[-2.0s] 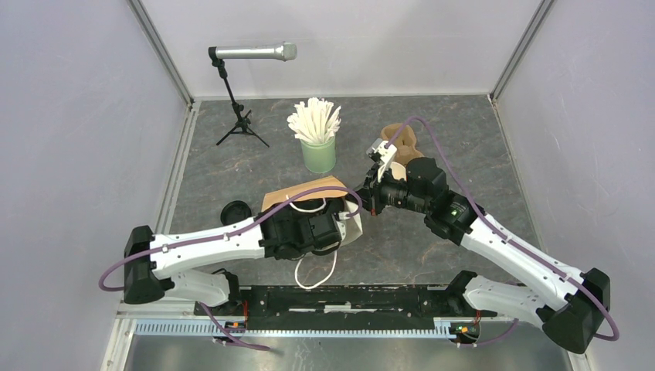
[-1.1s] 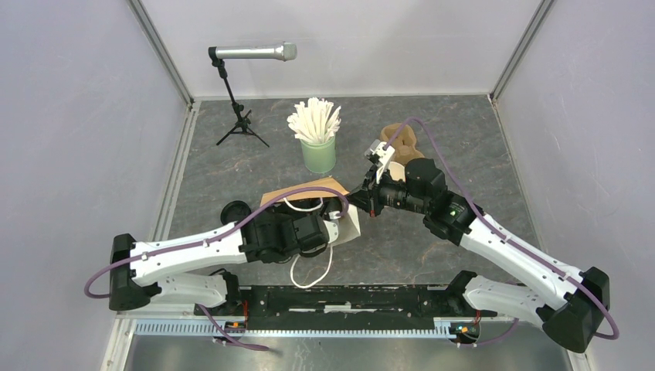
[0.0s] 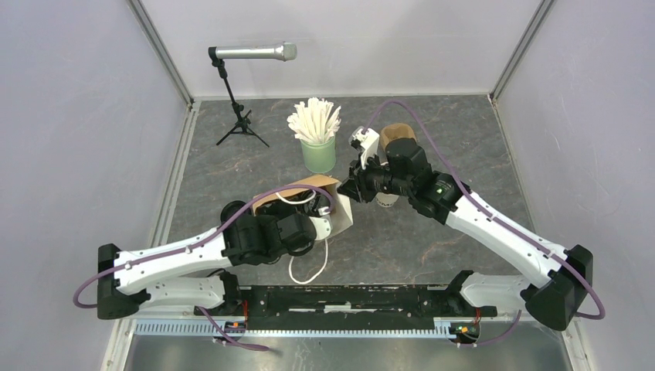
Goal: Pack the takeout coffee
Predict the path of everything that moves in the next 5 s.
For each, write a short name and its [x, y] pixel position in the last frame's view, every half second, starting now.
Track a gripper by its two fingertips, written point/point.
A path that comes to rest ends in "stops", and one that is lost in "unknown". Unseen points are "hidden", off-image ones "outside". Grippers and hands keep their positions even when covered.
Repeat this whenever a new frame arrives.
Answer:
brown paper bag: [303, 208] [303, 206] [316, 207] stops
robot's left gripper: [272, 204]/[281, 229] [273, 206]/[282, 231] [297, 206]/[303, 231] [299, 206]/[305, 231] [295, 203]/[300, 229] stops
robot's right gripper: [339, 188]/[342, 185] [336, 193]/[336, 193] [358, 198]/[358, 198] [366, 202]/[366, 202] [363, 202]/[363, 202] [361, 202]/[361, 202] [361, 202]/[361, 202] stops

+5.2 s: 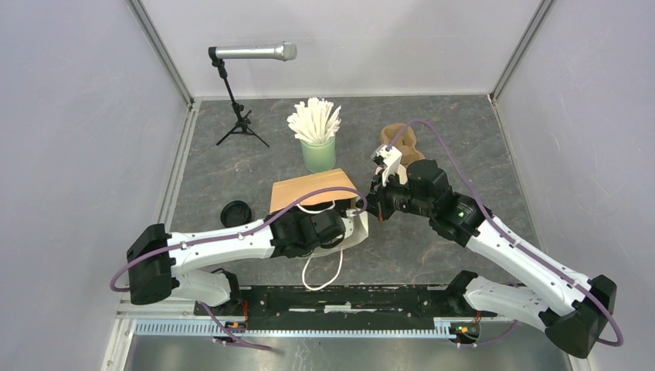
brown paper bag: [319, 210] [318, 208] [318, 208] [317, 208] [316, 206] [316, 206] [315, 205] [314, 203] [314, 199] stops
robot's left gripper: [295, 199]/[299, 223] [296, 199]/[299, 223] [296, 199]/[300, 224] [298, 200]/[302, 224] [299, 203]/[302, 217] [301, 214]/[301, 214] [297, 216]/[297, 216] [290, 213]/[290, 213] [292, 206]/[292, 206] [293, 201]/[293, 201] [296, 197]/[296, 197]

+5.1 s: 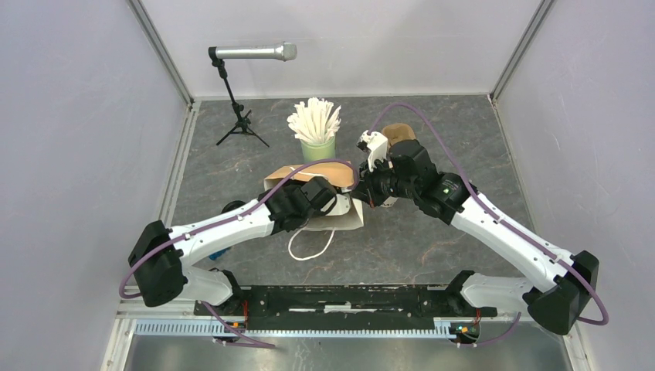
robot's left gripper: [296, 197]/[296, 197] [296, 196]/[296, 196] [297, 195]/[297, 196] [295, 193]/[295, 195] [298, 191]/[298, 193] [301, 187]/[302, 189] [305, 187]/[307, 190] [304, 161]/[315, 171] [278, 129]/[299, 139] [224, 135]/[262, 137] [204, 180]/[239, 173]
robot's right gripper: [350, 194]/[350, 194] [350, 194]/[350, 194] [350, 193]/[350, 193] [348, 189]/[348, 189] [349, 182]/[349, 182] [349, 183]/[349, 183] [350, 182]/[350, 182] [346, 171]/[348, 170] [344, 152]/[353, 151] [347, 110]/[361, 106] [342, 115]/[349, 113]

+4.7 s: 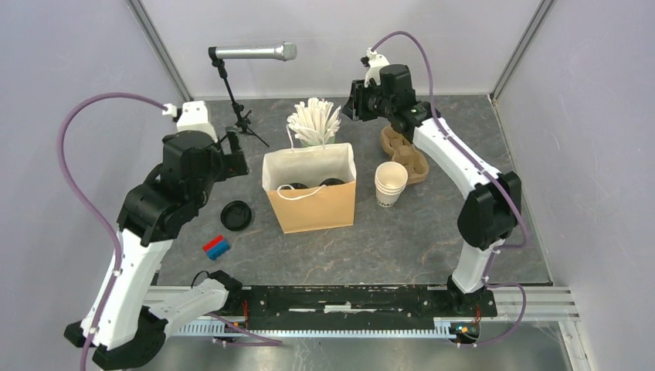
white wrapped straw: [331, 120] [331, 120] [331, 120] [331, 120] [331, 120] [331, 120] [331, 118] [339, 107] [360, 80] [362, 117] [335, 147]
robot's left gripper: [204, 156]/[241, 151] [217, 195]/[250, 190] [219, 195]/[252, 191] [224, 195]/[255, 192] [224, 195]/[256, 192] [225, 193]/[256, 190] [229, 190]/[260, 188] stops
robot's right gripper: [343, 110]/[352, 108] [340, 108]/[348, 107] [335, 107]/[340, 106] [333, 104]/[340, 103] [329, 110]/[337, 109] [335, 110]/[337, 110] [336, 97]/[338, 96] [339, 91]/[339, 91] [388, 49]/[388, 49] [401, 93]/[401, 93] [366, 121]/[366, 121]

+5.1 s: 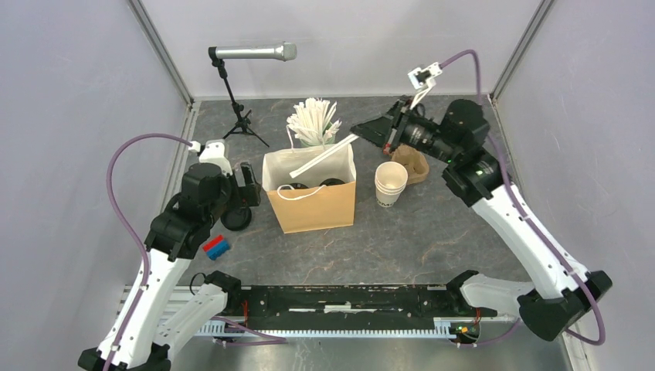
white wrapped straw: [323, 156] [311, 169] [316, 174] [322, 179] stops
robot's right gripper: [351, 127]/[351, 127] [332, 142]/[332, 142] [333, 122]/[343, 119] [330, 102]/[339, 99] [332, 103]/[341, 101] [332, 103]/[339, 102] [332, 97]/[333, 97] stops

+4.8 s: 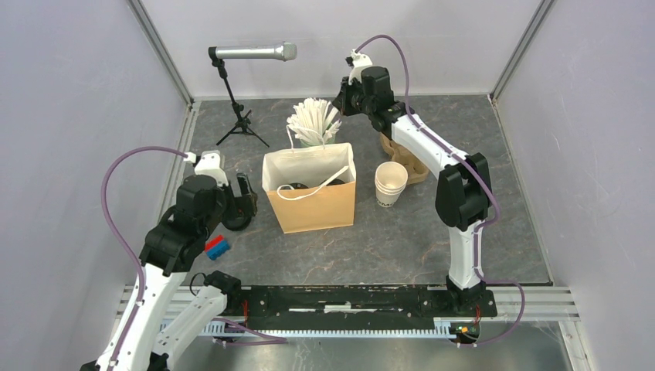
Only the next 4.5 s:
white wrapped straw: [327, 121] [327, 117] [327, 115] [344, 92] [356, 82] [351, 102] [335, 139] [319, 177] [334, 183] [334, 183]
robot's left gripper: [223, 197]/[254, 194] [224, 196]/[256, 193] [224, 196]/[255, 193] [225, 198]/[256, 195] [229, 193]/[260, 190] [231, 191]/[262, 188] [219, 190]/[251, 185] [218, 190]/[250, 185] [217, 164]/[250, 160] [230, 153]/[260, 157]
robot's right gripper: [335, 102]/[335, 102] [333, 96]/[334, 96] [333, 95]/[333, 95] [352, 65]/[352, 65] [390, 54]/[390, 54] [371, 90]/[371, 90] [329, 122]/[329, 122] [320, 152]/[324, 150] [355, 116]/[383, 103] [398, 141]/[431, 132]

